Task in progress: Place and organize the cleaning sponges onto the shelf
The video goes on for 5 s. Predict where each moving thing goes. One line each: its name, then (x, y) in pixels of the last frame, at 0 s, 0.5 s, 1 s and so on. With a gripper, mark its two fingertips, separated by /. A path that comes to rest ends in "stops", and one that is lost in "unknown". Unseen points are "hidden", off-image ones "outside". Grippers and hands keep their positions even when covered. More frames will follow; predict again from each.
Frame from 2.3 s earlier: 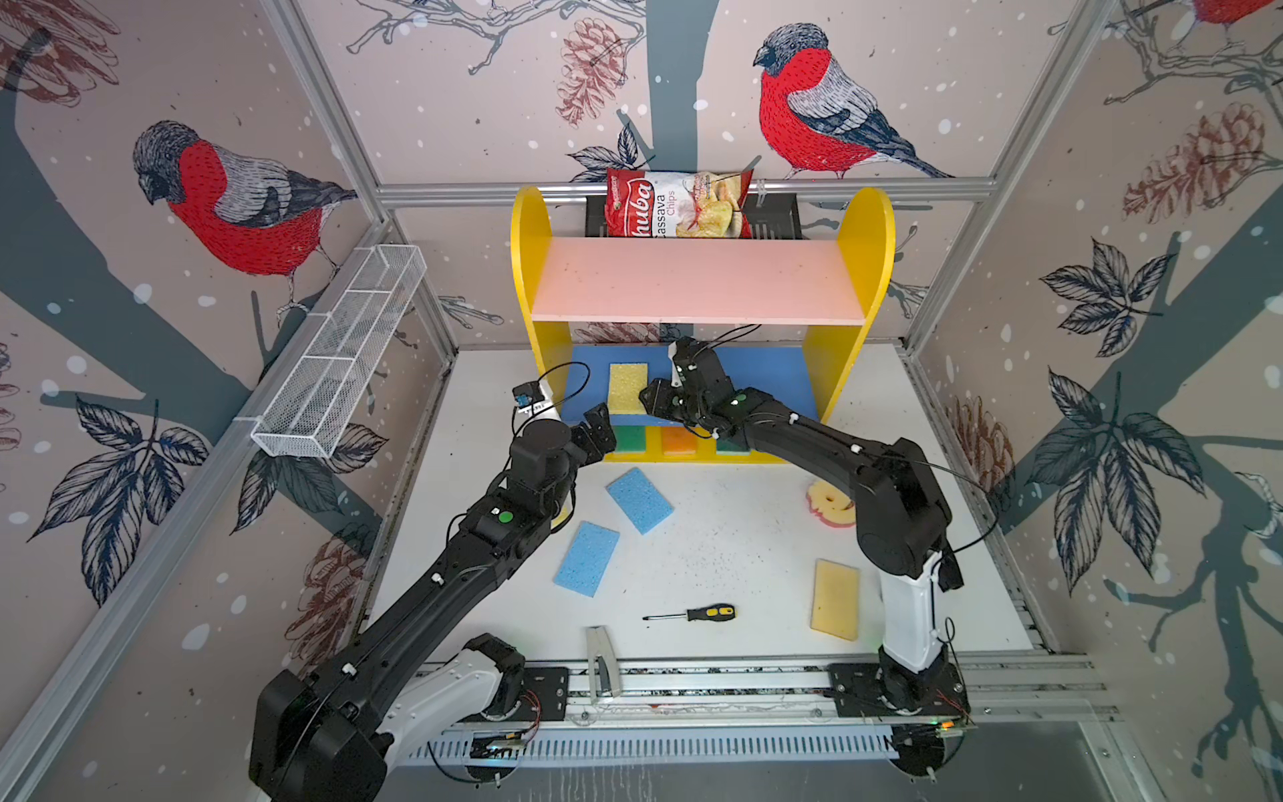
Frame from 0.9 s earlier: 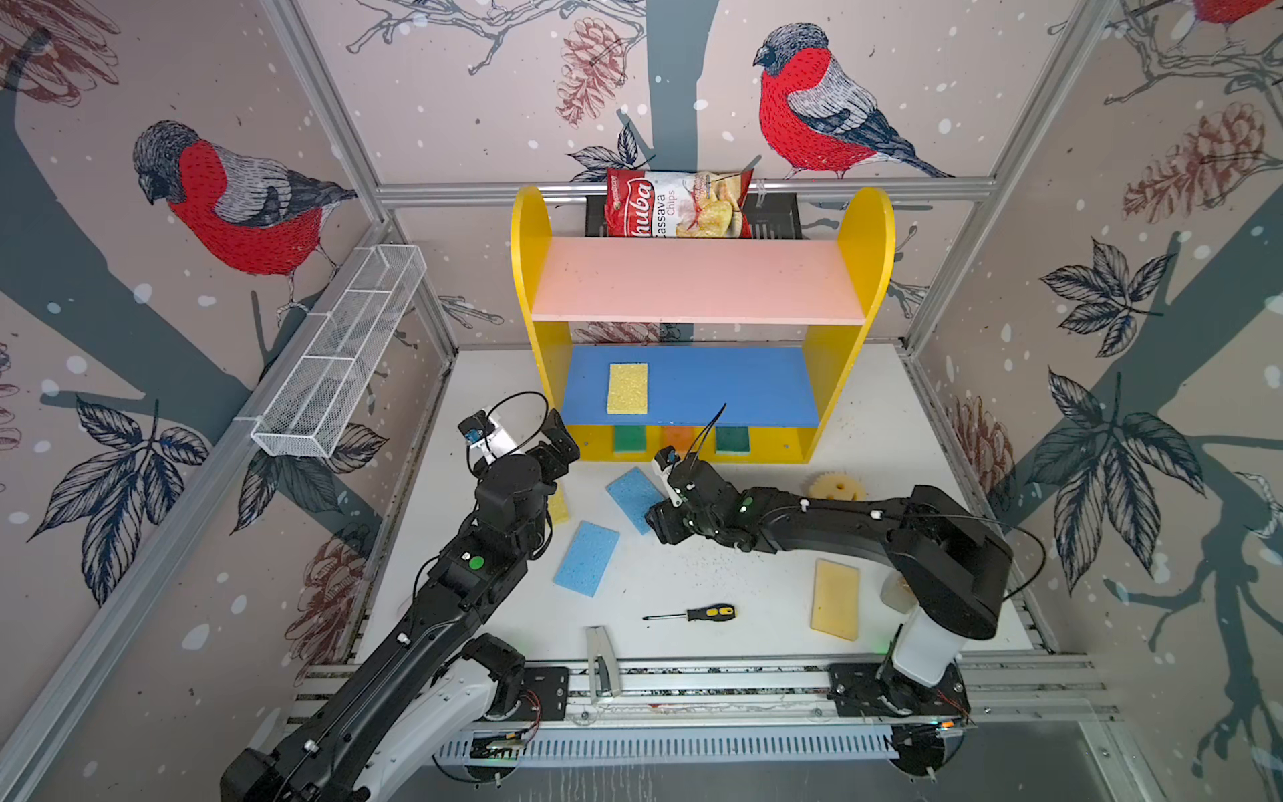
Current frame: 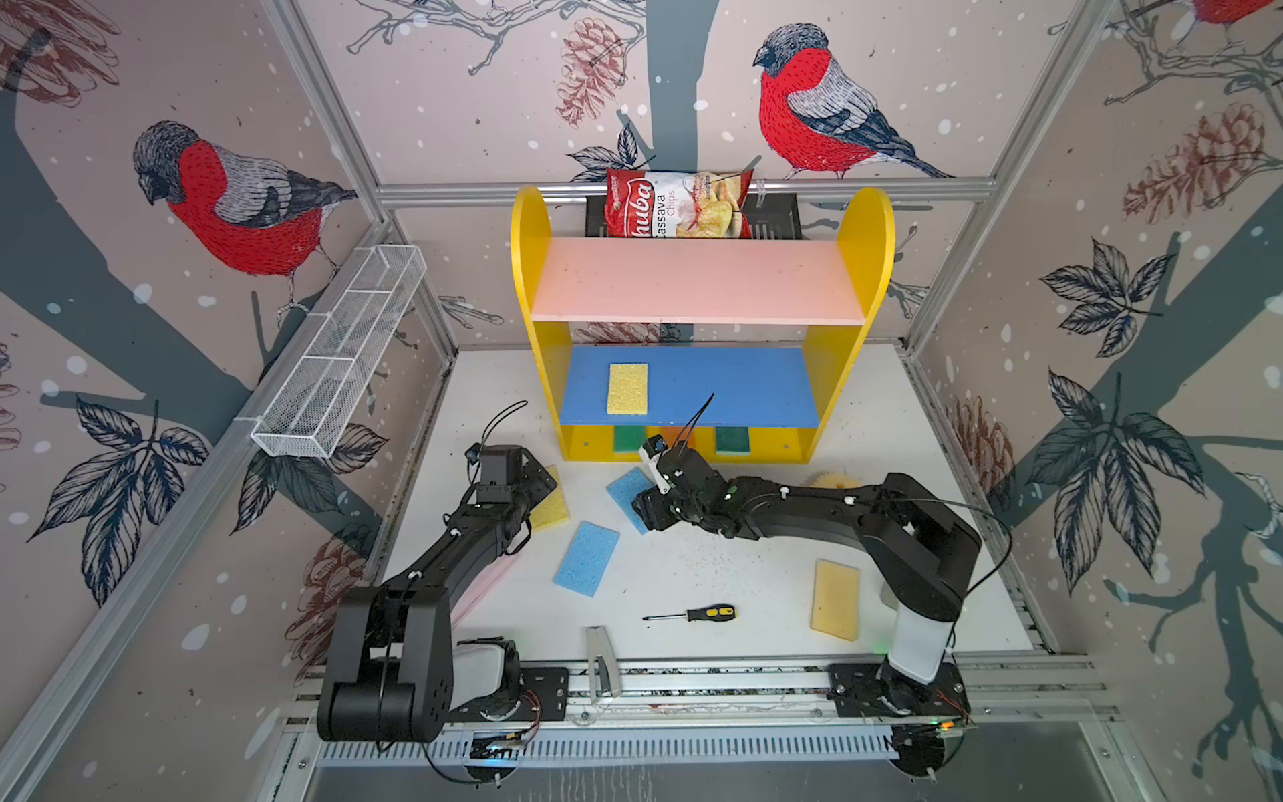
yellow sponge: (543, 503) (543, 500) (548, 498) (553, 489) (567, 480) (609, 478) (638, 458) (658, 437) (674, 428) (689, 419) (698, 413)
robot's left gripper: (512, 499)/(543, 473) (516, 511)/(545, 485) (525, 500)/(541, 485) (532, 497)/(533, 496) (544, 476)/(545, 475) (591, 472)/(592, 471) (622, 451)/(623, 451) (614, 446)/(652, 436) (647, 408)/(685, 407) (681, 399)/(707, 403) (694, 399)/(695, 400)
robot's right gripper: (634, 505)/(659, 491) (645, 503)/(670, 493) (647, 503)/(672, 495) (645, 501)/(670, 494) (633, 483)/(655, 476) (637, 477)/(657, 469) (639, 483)/(654, 478) (664, 458)/(665, 458) (695, 434)/(696, 434) stops

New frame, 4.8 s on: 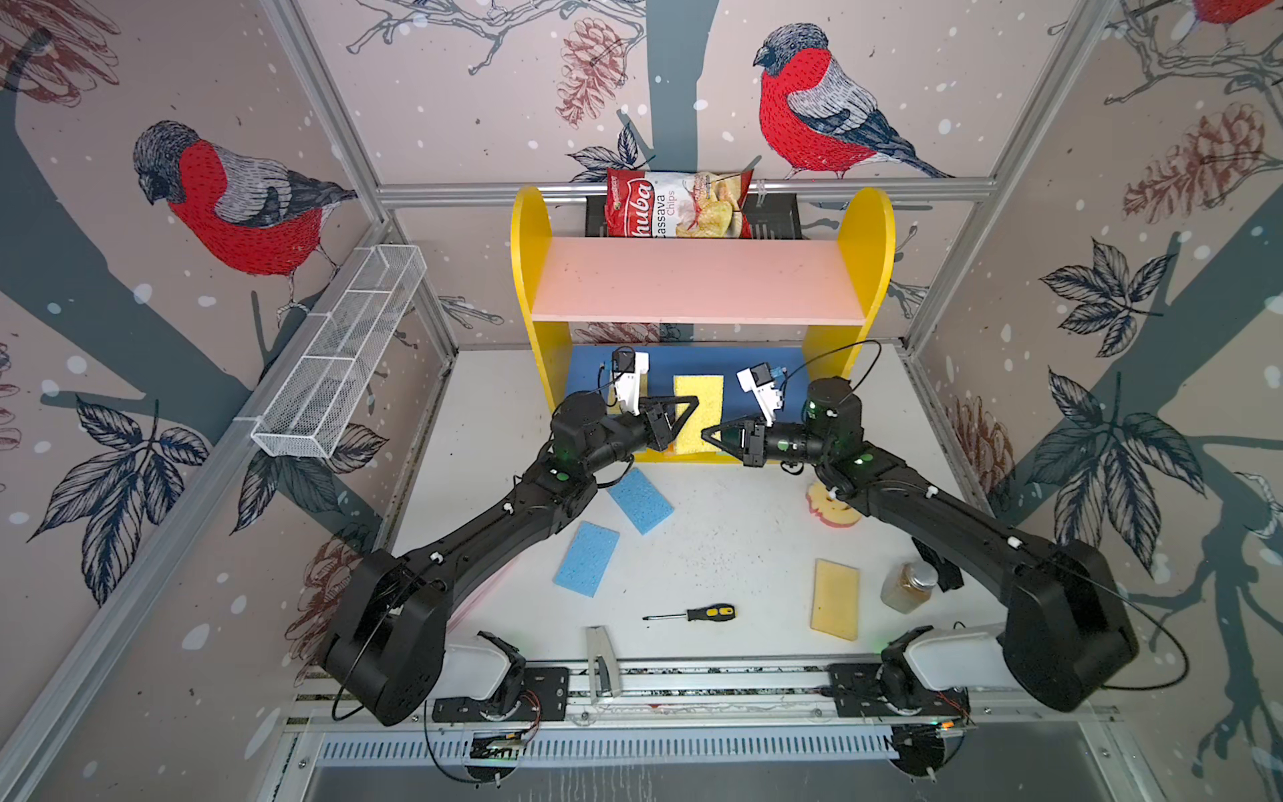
yellow sponge: (698, 413) (698, 413) (696, 403) (686, 387) stops
robot's left gripper: (691, 400)/(698, 401) (694, 399)/(695, 399) (682, 397)/(696, 400) (604, 394)/(649, 392) (598, 402)/(644, 399) (602, 406)/(648, 403) stops
robot's right gripper: (702, 434)/(703, 434) (709, 432)/(715, 427) (709, 417)/(710, 417) (700, 398)/(700, 398) (687, 392)/(688, 392) (692, 397)/(693, 397) (698, 394)/(699, 394) (691, 393)/(703, 394) (700, 393)/(708, 393) (701, 391)/(710, 391) (711, 395)/(722, 394)

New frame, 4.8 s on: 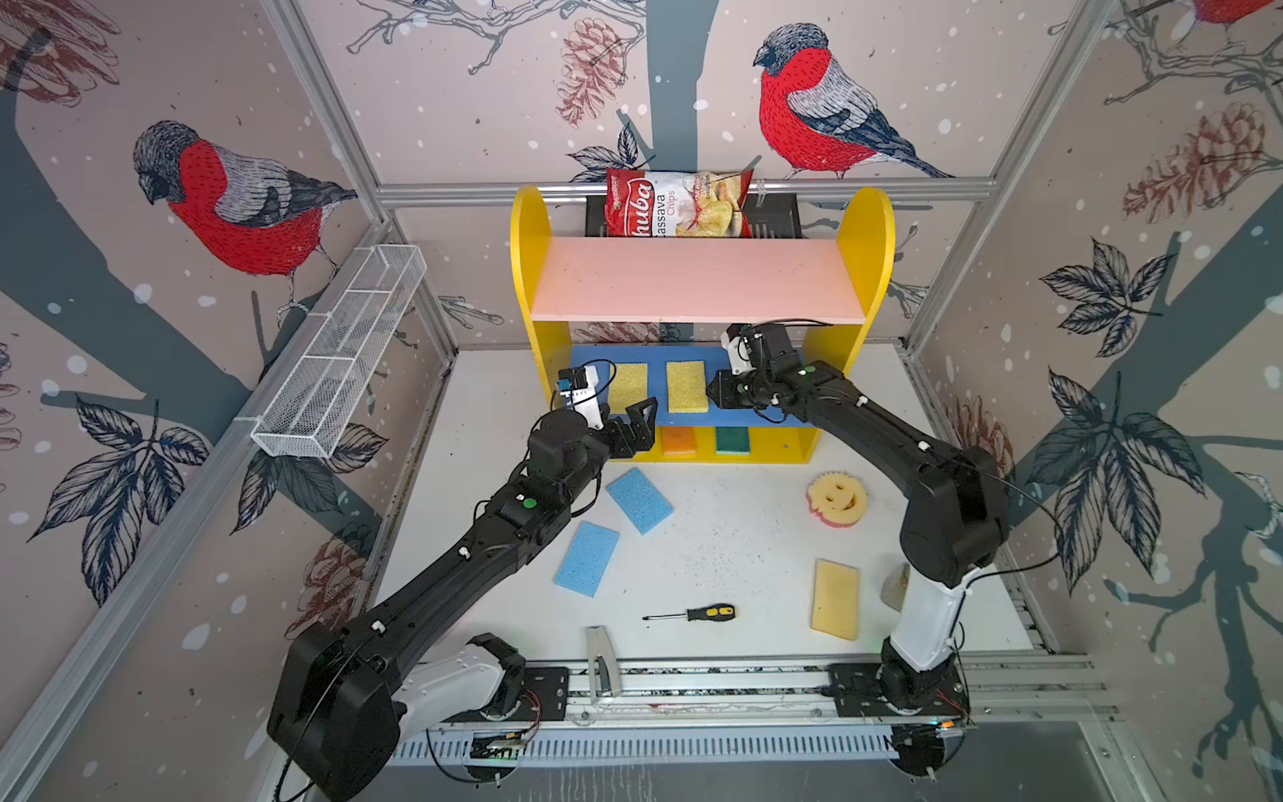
tan-orange sponge: (836, 597) (836, 597) (836, 597) (836, 597) (821, 597) (793, 578) (774, 568) (767, 556) (758, 523) (733, 468) (725, 450)
robot's left gripper: (609, 405)/(654, 401) (608, 408)/(653, 404) (623, 419)/(667, 416) (629, 414)/(674, 413) (623, 417)/(668, 417) (619, 416)/(663, 414) (620, 413)/(664, 410) (599, 396)/(645, 390) (611, 405)/(655, 400) (672, 408)/(712, 417) (698, 414)/(733, 425)
robot's right gripper: (706, 391)/(716, 391) (731, 412)/(742, 412) (773, 474)/(793, 475) (787, 538)/(837, 551) (810, 553)/(857, 581) (780, 534)/(787, 539) (756, 510)/(775, 515) (740, 560)/(746, 559) (748, 513)/(750, 513) (724, 436)/(725, 436) (721, 425)/(722, 425)

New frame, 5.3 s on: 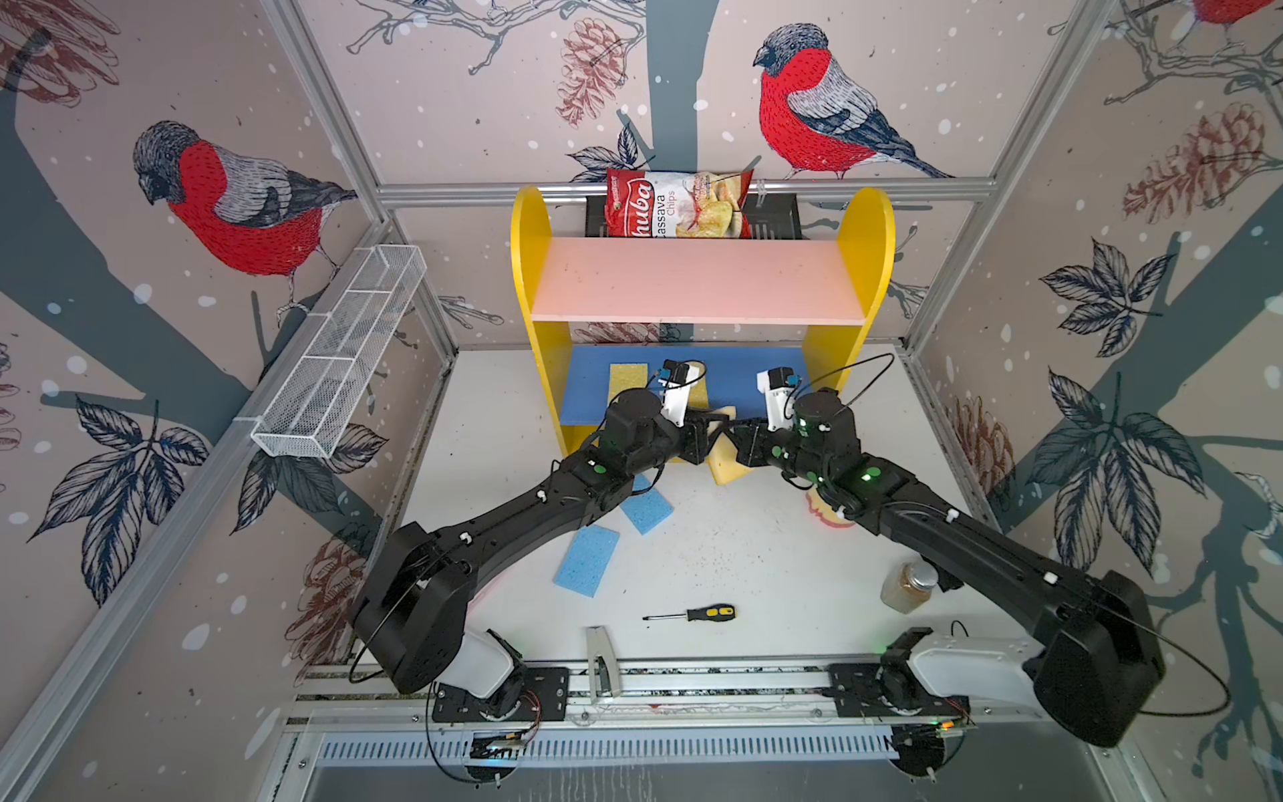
tan-orange sponge: (724, 447) (727, 440) (724, 432) (726, 422) (754, 402) (761, 395) (753, 395) (741, 387) (728, 383) (735, 382) (742, 381)
robot's left gripper: (715, 414)/(728, 419) (723, 411)/(725, 412) (718, 401)/(720, 402) (710, 393)/(719, 396) (675, 390)/(718, 400) (640, 405)/(687, 412) (630, 406)/(677, 413) stops
robot's right gripper: (724, 426)/(725, 426) (730, 427)/(747, 427) (723, 449)/(734, 448) (737, 442)/(738, 442) (763, 422)/(764, 423) (768, 418)/(769, 419) (758, 415)/(759, 416) (745, 406)/(747, 407) (732, 402)/(733, 402) (727, 401)/(728, 401) (749, 398)/(751, 399)

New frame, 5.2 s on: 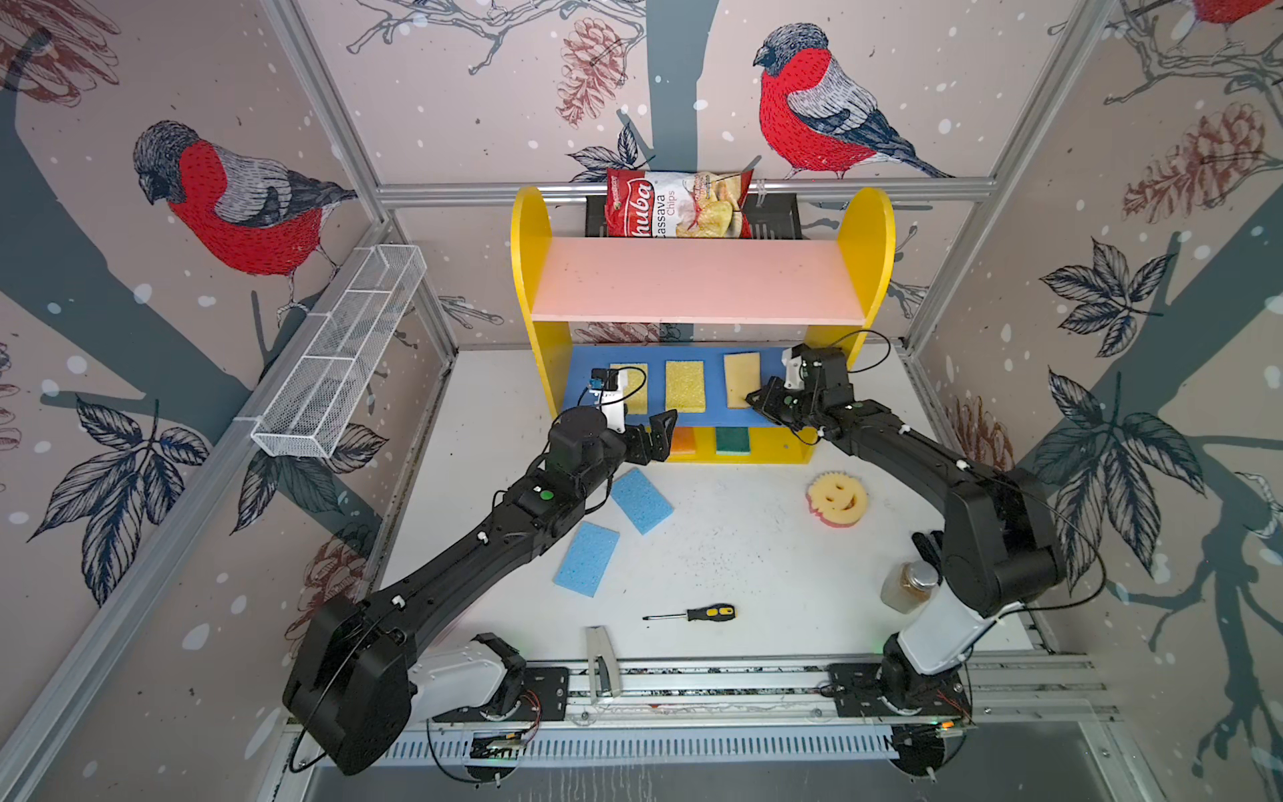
robot's right gripper: (747, 399)/(748, 399) (742, 403)/(743, 404) (742, 406)/(751, 412) (741, 402)/(759, 414) (742, 403)/(767, 417) (728, 396)/(766, 413) (736, 390)/(778, 405) (734, 395)/(782, 405) (736, 405)/(786, 408) (744, 401)/(791, 410) (741, 401)/(777, 413)

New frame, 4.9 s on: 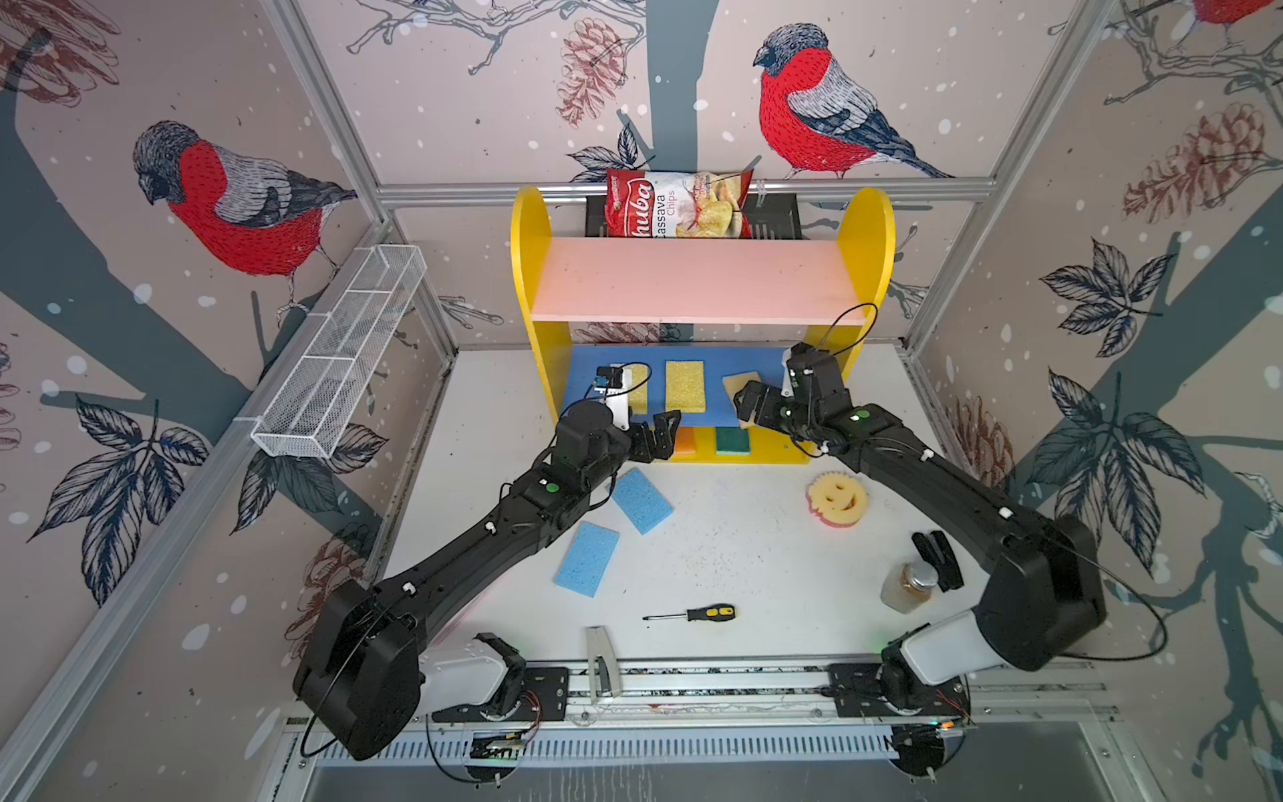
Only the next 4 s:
robot's left gripper: (633, 409)/(678, 413) (632, 407)/(678, 412) (632, 407)/(677, 412) (634, 408)/(679, 412) (634, 405)/(680, 409) (616, 408)/(663, 403) (590, 441)/(636, 427) (559, 520)/(603, 498) (568, 535)/(608, 510)
robot's right gripper: (737, 397)/(779, 411) (763, 417)/(764, 418) (749, 409)/(750, 410) (745, 408)/(746, 408) (761, 410)/(762, 410) (794, 439)/(798, 441) (777, 471)/(790, 475) (702, 513)/(726, 508) (664, 537)/(692, 523)

